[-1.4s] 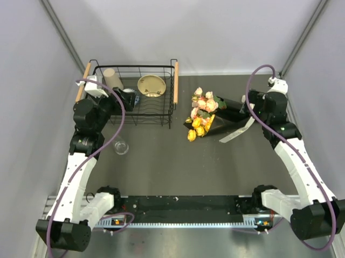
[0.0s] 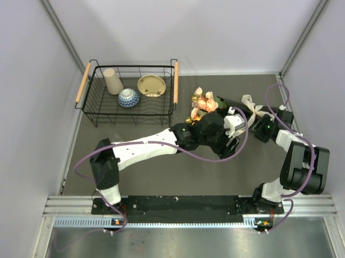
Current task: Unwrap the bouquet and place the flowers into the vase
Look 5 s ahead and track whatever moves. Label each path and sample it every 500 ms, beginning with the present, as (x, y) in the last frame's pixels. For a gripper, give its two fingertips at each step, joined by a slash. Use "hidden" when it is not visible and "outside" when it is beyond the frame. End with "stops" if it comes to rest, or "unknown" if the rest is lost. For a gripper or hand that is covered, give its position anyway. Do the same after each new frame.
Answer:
cream ribbon: (251, 113) (250, 114) (250, 115) (250, 123) (251, 132) (251, 134) (254, 135) stops
black wrapping paper: (231, 117) (231, 118) (231, 119) (232, 125) (233, 131) stops
robot's left gripper: (225, 143)/(234, 154) (218, 148)/(227, 160) (215, 152)/(225, 165) (235, 138)/(246, 153) (230, 133)/(240, 144) (239, 141)/(239, 141) (238, 146)/(238, 146) (240, 150)/(240, 150) (238, 153)/(238, 153) stops
robot's right gripper: (249, 130)/(254, 135) (243, 127)/(247, 130) (243, 126)/(243, 126) (243, 133)/(243, 133) (241, 135)/(241, 135) (241, 136)/(242, 137) (256, 110)/(265, 118) (253, 108)/(260, 113) (264, 117)/(276, 129) (269, 122)/(277, 131) (273, 118)/(273, 118)

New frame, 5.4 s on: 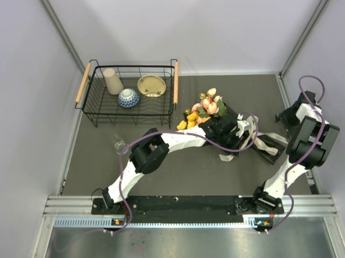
cream ribbon: (256, 138) (254, 137) (252, 138) (253, 138) (253, 139) (252, 140) (252, 137) (252, 135) (247, 135) (241, 134) (238, 133)
black wrapping paper: (234, 133) (234, 133) (234, 134) (234, 134) (234, 134) (234, 134) (234, 133) (234, 131) (235, 127) (236, 123) (236, 122)
robot's left gripper: (238, 155)/(238, 155) (237, 155)/(237, 155) (236, 157)/(236, 157) (240, 157)/(240, 157) (242, 157)/(242, 157) (243, 157)/(243, 157) (243, 157)/(243, 157) (235, 162)/(235, 162) (216, 169)/(216, 169) (189, 177)/(189, 177) (171, 180)/(171, 180)
robot's right gripper: (276, 123)/(284, 136) (269, 123)/(275, 137) (272, 119)/(273, 124) (270, 109)/(278, 121) (267, 123)/(276, 133) (262, 129)/(266, 133) (263, 117)/(263, 117) (272, 106)/(272, 106) (284, 85)/(284, 85) (287, 79)/(287, 79) (291, 72)/(291, 72)

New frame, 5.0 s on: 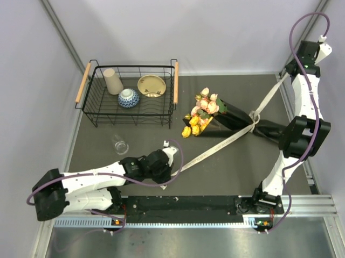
robot's left gripper: (170, 180)/(170, 180) (167, 181)/(167, 181) (177, 162)/(191, 171) (243, 131)/(246, 134) (240, 125)/(241, 125) (239, 129)/(239, 129) (238, 130)/(238, 130) (236, 129)/(236, 129) stops
robot's right gripper: (292, 70)/(292, 70) (304, 43)/(304, 43) (277, 69)/(286, 78) (258, 117)/(261, 119) (254, 123)/(256, 124) (253, 127)/(254, 127) (253, 126)/(253, 126) (254, 122)/(256, 124) (256, 131)/(256, 131) (253, 130)/(254, 131) (251, 130)/(253, 131)

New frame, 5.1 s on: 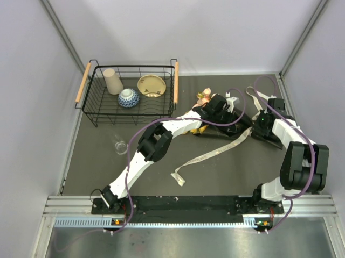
cream ribbon: (237, 137) (238, 134) (255, 122) (273, 109) (295, 93) (307, 113) (305, 118) (270, 100) (229, 88) (167, 120) (170, 147)
robot's left gripper: (235, 130)/(236, 130) (233, 130)/(234, 130) (230, 129)/(231, 129) (231, 130)/(232, 130) (231, 129)/(233, 129) (234, 125)/(237, 126) (233, 114)/(242, 119) (185, 116)/(195, 129) (149, 128)/(157, 142) (119, 125)/(133, 135) (126, 124)/(142, 133)
robot's right gripper: (251, 130)/(253, 131) (258, 127)/(258, 127) (271, 135)/(271, 135) (300, 90)/(300, 90) (332, 44)/(332, 44) outside outside (301, 32)/(301, 32) (228, 33)/(228, 33) (137, 53)/(137, 53) (171, 127)/(171, 127)

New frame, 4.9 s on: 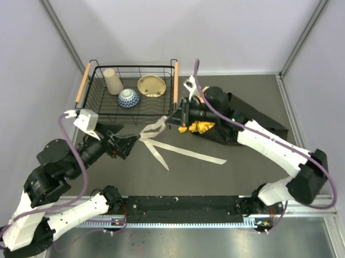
cream ribbon: (170, 147) (174, 152) (176, 158) (177, 160) (174, 161) (165, 164) (161, 166) stops
black wrapping paper: (244, 124) (244, 124) (244, 124) (244, 124) (244, 124) (244, 124) (244, 123) (245, 122) (246, 119) (248, 118) (249, 118)
robot's left gripper: (123, 124)/(139, 134) (120, 126)/(136, 136) (135, 133)/(149, 144) (150, 145)/(162, 156) (150, 148)/(161, 159) (149, 148)/(160, 159) (160, 144)/(171, 154) (172, 141)/(184, 150) (180, 141)/(191, 149) (181, 143)/(191, 151) (179, 145)/(190, 153)
robot's right gripper: (165, 121)/(165, 121) (158, 140)/(158, 140) (169, 148)/(174, 148) (189, 148)/(202, 148) (168, 154)/(179, 153) (154, 145)/(167, 143) (212, 124)/(227, 126) (236, 117)/(251, 123) (252, 81)/(266, 85) (230, 92)/(244, 94) (235, 102)/(242, 101)

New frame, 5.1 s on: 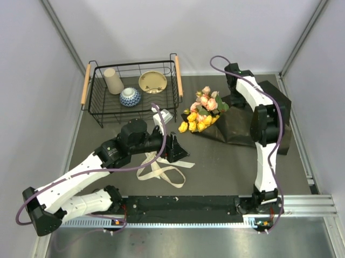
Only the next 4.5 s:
black wrapping paper: (250, 118) (249, 130) (248, 139) (248, 139) (249, 139) (256, 140) stops
robot's left gripper: (179, 145)/(189, 154) (180, 146)/(189, 155) (192, 150)/(201, 157) (219, 144)/(226, 149) (215, 152)/(220, 156) (215, 153)/(220, 156) (214, 153)/(221, 157) (200, 142)/(208, 151) (175, 146)/(186, 156) (170, 147)/(181, 156)
robot's right gripper: (239, 106)/(243, 106) (247, 130)/(250, 130) (237, 157)/(251, 163) (238, 130)/(243, 132) (254, 134)/(259, 137) (300, 148)/(304, 154) (279, 128)/(288, 137) (237, 109)/(247, 115) (244, 115)/(254, 112) (240, 114)/(243, 111)

